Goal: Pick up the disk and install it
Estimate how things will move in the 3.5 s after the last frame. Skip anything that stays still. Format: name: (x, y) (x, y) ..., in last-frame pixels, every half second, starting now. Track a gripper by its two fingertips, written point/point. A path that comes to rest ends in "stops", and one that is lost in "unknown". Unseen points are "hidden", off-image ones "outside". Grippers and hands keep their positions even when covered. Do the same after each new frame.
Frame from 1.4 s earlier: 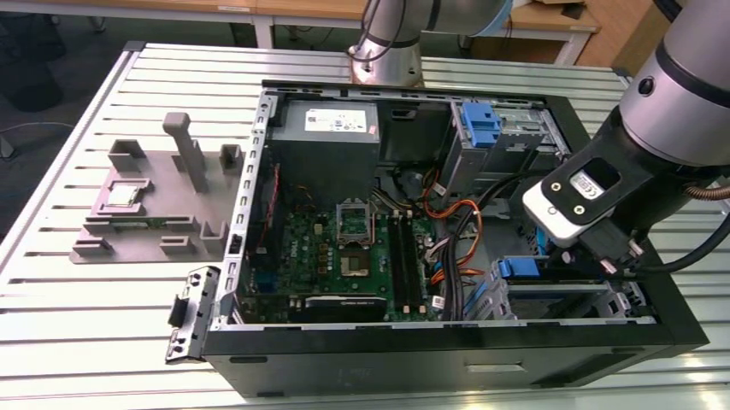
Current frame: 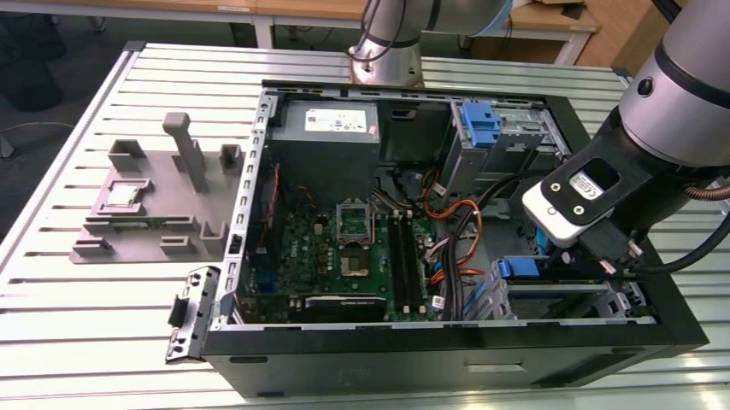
gripper: (559, 262)/(558, 257) (559, 263)/(558, 257) (559, 263)/(557, 257) (559, 263)/(557, 257) (560, 266)/(557, 254) (563, 263)/(559, 251) (567, 259)/(563, 247) (570, 256)/(566, 243)

